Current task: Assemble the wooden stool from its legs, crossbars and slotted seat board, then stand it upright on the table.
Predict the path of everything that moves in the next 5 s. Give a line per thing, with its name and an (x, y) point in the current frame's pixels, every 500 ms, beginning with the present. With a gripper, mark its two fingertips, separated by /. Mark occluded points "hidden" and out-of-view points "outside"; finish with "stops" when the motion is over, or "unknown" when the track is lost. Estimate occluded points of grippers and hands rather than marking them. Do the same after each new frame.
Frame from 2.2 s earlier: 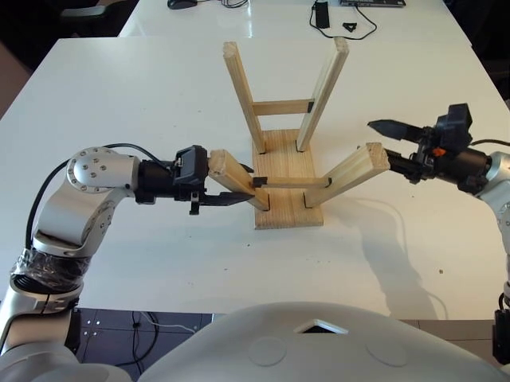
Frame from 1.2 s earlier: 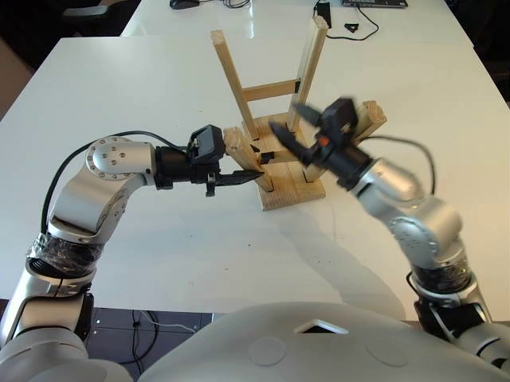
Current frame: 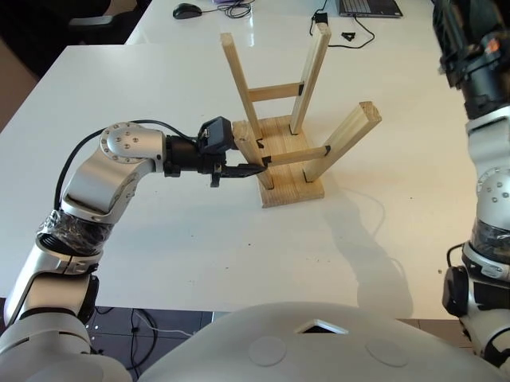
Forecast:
wooden stool: (290, 126) (278, 120) (283, 119) (276, 118) (272, 124) (281, 137) (288, 146) (289, 148) (307, 139) (308, 143) (299, 156)
left gripper: (264, 146)/(267, 168) (254, 139)/(258, 161) (260, 139)/(264, 160) (256, 147)/(261, 169) (249, 169)/(256, 192) (239, 190)/(248, 213) (220, 192)/(232, 212) (207, 166)/(220, 183) (221, 177)/(236, 194) (215, 173)/(232, 193) (205, 173)/(220, 198)
right gripper: (470, 0)/(438, 0) (355, 95)/(329, 101) (354, 99)/(330, 110) (355, 100)/(329, 110) (356, 112)/(332, 126) (364, 128)/(342, 144) (371, 157)/(353, 173) (359, 191)/(346, 211) (370, 180)/(358, 201) (386, 169)/(375, 193) (382, 177)/(376, 204)

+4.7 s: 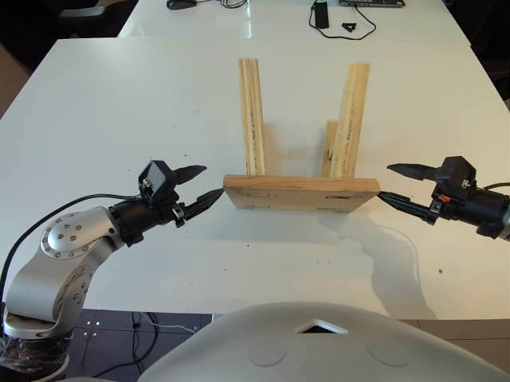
wooden stool: (301, 150) (298, 161) (296, 162) (293, 163) (295, 149) (303, 111) (311, 73) (289, 42) (284, 51) (294, 60) (296, 62)
left gripper: (207, 167)/(224, 189) (203, 177)/(217, 203) (216, 188)/(226, 212) (229, 200)/(235, 221) (233, 193)/(238, 213) (225, 161)/(234, 179) (217, 129)/(230, 144) (199, 52)/(202, 45) (217, 47)/(219, 36) (191, 65)/(215, 59) (183, 93)/(212, 91)
right gripper: (387, 167)/(377, 193) (379, 183)/(375, 212) (363, 196)/(360, 222) (348, 209)/(344, 233) (352, 201)/(347, 217) (383, 161)/(378, 164) (414, 121)/(410, 110) (382, 61)/(382, 47) (357, 48)/(356, 36) (398, 37)/(392, 20) (394, 70)/(380, 60)

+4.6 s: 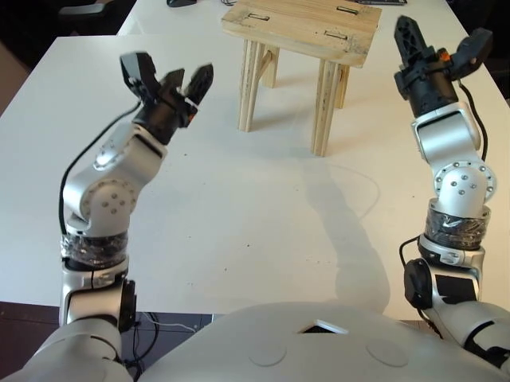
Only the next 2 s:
left gripper: (183, 68)/(212, 64) (183, 99)/(212, 98) (182, 131)/(212, 131) (185, 138)/(214, 137) (198, 142)/(224, 141)
right gripper: (409, 34)/(402, 16) (390, 78)/(375, 72) (371, 123)/(347, 127) (374, 113)/(351, 117) (366, 129)/(343, 132)

